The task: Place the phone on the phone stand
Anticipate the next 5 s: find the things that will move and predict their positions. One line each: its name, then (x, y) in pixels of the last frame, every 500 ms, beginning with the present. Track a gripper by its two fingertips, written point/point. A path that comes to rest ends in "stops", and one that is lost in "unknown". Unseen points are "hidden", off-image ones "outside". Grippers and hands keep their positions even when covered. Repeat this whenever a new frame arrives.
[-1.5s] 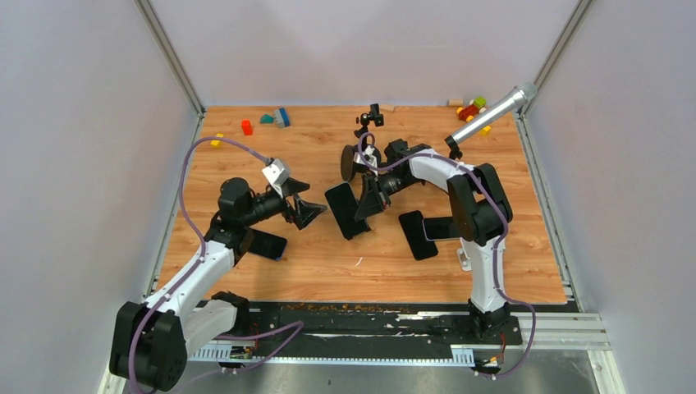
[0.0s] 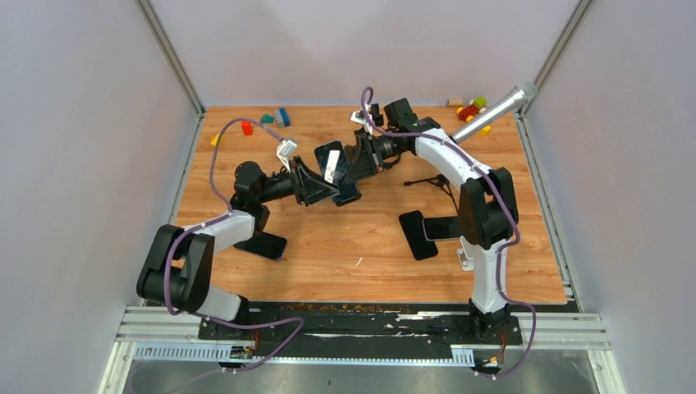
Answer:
black smartphone: (337, 172) (338, 173) (338, 174) (337, 174) (322, 156) (308, 156) (290, 153) (282, 148) (276, 147) stops
small black desk phone stand: (345, 190) (345, 191) (345, 192) (343, 192) (328, 171) (315, 170) (298, 167) (289, 163) (283, 163) stops
robot's left gripper: (336, 184)/(338, 190) (339, 183)/(340, 185) (340, 184)/(340, 185) (338, 184)/(338, 185) (324, 164)/(325, 165) (309, 164)/(311, 164) (293, 160)/(294, 160) (284, 154)/(285, 154) (279, 154)/(280, 154) (273, 156)/(276, 155) (269, 161)/(277, 158)
robot's right gripper: (345, 181)/(344, 180) (344, 183)/(344, 182) (344, 183)/(343, 182) (347, 185)/(345, 181) (360, 182)/(360, 176) (362, 187)/(362, 181) stops

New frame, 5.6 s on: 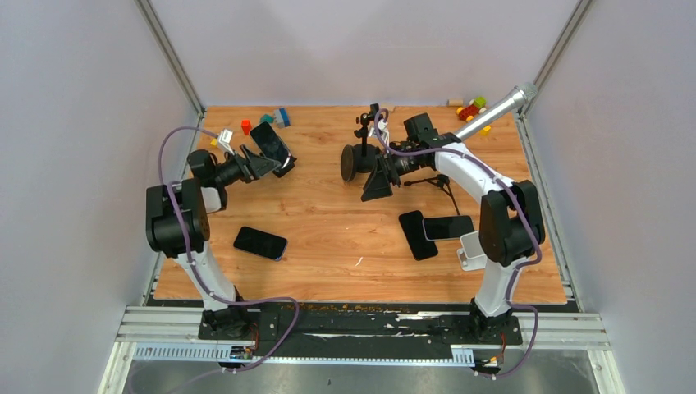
robot's left gripper: (270, 166)/(279, 163) (263, 179)/(279, 186) (266, 201)/(284, 222) (276, 204)/(292, 230) (287, 204)/(301, 231) (294, 190)/(311, 214) (315, 189)/(330, 214) (330, 161)/(352, 177) (341, 154)/(365, 163) (344, 162)/(358, 167) (343, 171)/(348, 172)
robot's right gripper: (362, 198)/(363, 189) (365, 192)/(373, 172) (366, 188)/(379, 165) (406, 220)/(420, 193) (448, 240)/(464, 213) (435, 220)/(452, 193) (434, 216)/(452, 190) (423, 211)/(442, 185) (417, 211)/(435, 187) (417, 217)/(435, 194) (418, 218)/(436, 194)

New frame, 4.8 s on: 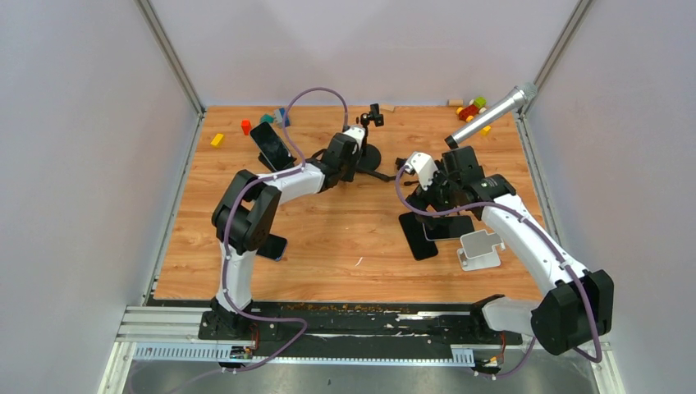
black round-base clamp phone stand: (369, 168) (371, 170) (373, 173) (375, 175) (374, 178) (371, 187) (366, 209) (361, 221) (356, 233) (352, 241) (353, 242)
robot's left gripper: (344, 168)/(352, 171) (340, 173)/(345, 175) (340, 175)/(344, 176) (355, 180)/(359, 180) (357, 187)/(360, 187) (353, 187)/(365, 189) (333, 179)/(351, 189) (291, 170)/(314, 185) (281, 177)/(305, 194) (278, 178)/(302, 196) (273, 174)/(298, 192)
robot's right gripper: (418, 218)/(436, 195) (413, 213)/(430, 190) (399, 187)/(417, 166) (392, 171)/(404, 157) (391, 172)/(396, 163) (388, 176)/(391, 166) (380, 197)/(380, 187) (359, 228)/(353, 218) (356, 230)/(341, 211) (350, 238)/(334, 203) (364, 224)/(366, 190)

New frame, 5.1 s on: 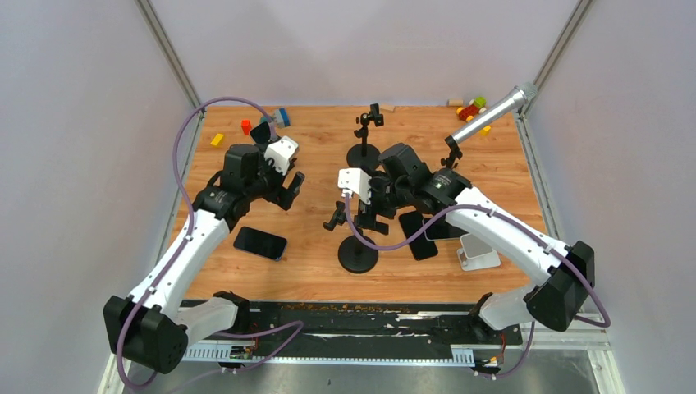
black round-base clamp phone stand: (353, 242) (353, 242) (355, 238) (357, 228) stops
robot's left gripper: (272, 173)/(298, 191) (269, 174)/(295, 192) (267, 176)/(292, 196) (258, 196)/(279, 221) (261, 206)/(271, 236) (266, 228)/(259, 256) (267, 229)/(256, 255) (267, 231)/(255, 256) (263, 232)/(250, 256) stops
robot's right gripper: (362, 227)/(365, 194) (349, 232)/(351, 212) (347, 220)/(347, 213) (346, 215)/(346, 212) (355, 232)/(347, 198) (368, 242)/(363, 205) (371, 242)/(367, 206) stops

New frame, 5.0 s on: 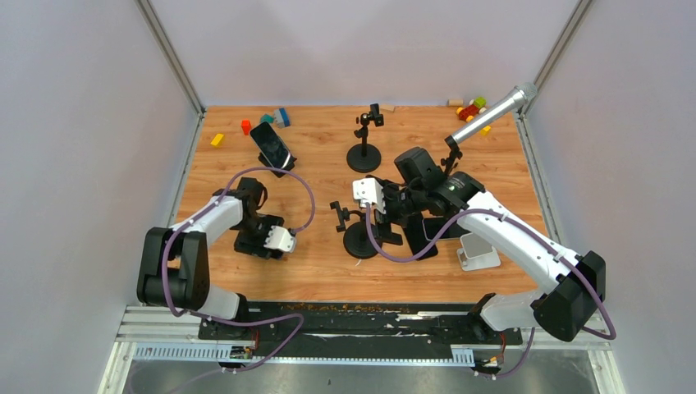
black smartphone with blue edge: (261, 241) (263, 233) (266, 225) (271, 214) (278, 205) (289, 198) (294, 195) (295, 193) (298, 187) (310, 164) (323, 146)
robot's left gripper: (261, 233)/(253, 254) (266, 231)/(261, 253) (266, 223)/(265, 246) (266, 203)/(273, 227) (271, 193)/(282, 217) (276, 187)/(289, 210) (277, 186)/(290, 209) (278, 184)/(292, 206) (277, 180)/(294, 205) (269, 167)/(294, 193) (273, 147)/(299, 165)
robot's right gripper: (373, 240)/(369, 205) (366, 226)/(368, 191) (345, 193)/(354, 162) (320, 163)/(335, 144) (310, 175)/(321, 163) (301, 190)/(308, 181) (299, 189)/(302, 186) (298, 189)/(299, 188) (302, 185)/(303, 185) (319, 162)/(320, 162) (340, 143)/(341, 142)

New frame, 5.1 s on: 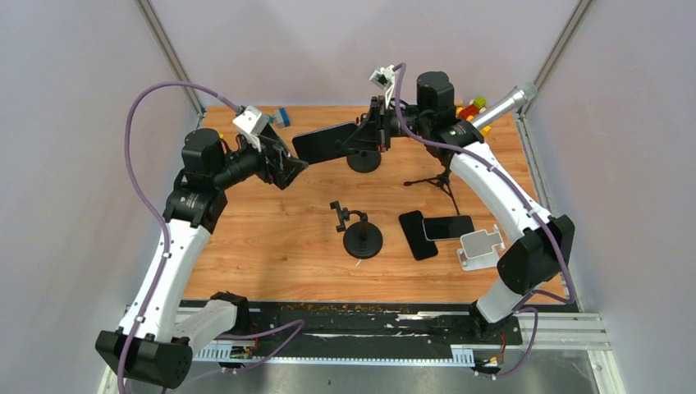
black smartphone with blue edge: (325, 143) (336, 143) (337, 142) (340, 146) (339, 160) (333, 177) (330, 202) (329, 203) (336, 184) (341, 162) (340, 162)
robot's left gripper: (282, 145)/(306, 162) (313, 143)/(323, 152) (323, 146)/(325, 151) (326, 153)/(326, 153) (323, 160)/(323, 160) (318, 184)/(318, 184) (318, 203)/(318, 203) (318, 203)/(318, 203) (313, 162)/(325, 195) (324, 147)/(332, 168) (333, 150)/(335, 163)
robot's right gripper: (343, 143)/(344, 142) (354, 143)/(354, 142) (354, 143)/(354, 142) (355, 149)/(355, 146) (361, 165)/(366, 141) (360, 184)/(362, 148) (346, 216)/(343, 192) (340, 212)/(340, 211) (343, 201)/(343, 199) (344, 178)/(344, 177) (341, 179)/(341, 178)

